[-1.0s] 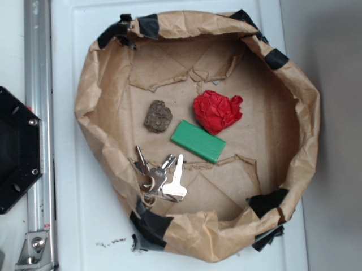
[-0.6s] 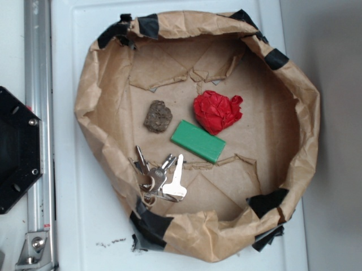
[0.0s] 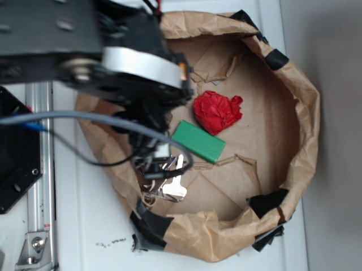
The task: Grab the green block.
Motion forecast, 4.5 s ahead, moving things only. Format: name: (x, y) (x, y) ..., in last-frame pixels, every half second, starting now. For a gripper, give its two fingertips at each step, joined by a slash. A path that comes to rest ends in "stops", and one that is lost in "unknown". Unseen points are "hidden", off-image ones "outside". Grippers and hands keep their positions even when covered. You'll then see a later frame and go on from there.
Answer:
green block: (199, 141) (203, 143) (223, 154) (226, 159) (228, 164) hidden hidden hidden hidden hidden
red crumpled paper: (217, 112) (221, 112) (241, 114) (241, 114) (241, 114) (239, 115) (237, 115) (236, 115) hidden hidden
black robot gripper: (152, 82)/(143, 133) (189, 109)/(173, 152) (214, 120)/(197, 161) (219, 121)/(197, 162) (223, 121)/(198, 163) (226, 130)/(203, 169) (230, 138)/(207, 175) (231, 141)/(212, 175) (227, 141)/(217, 163) (226, 141)/(216, 163)

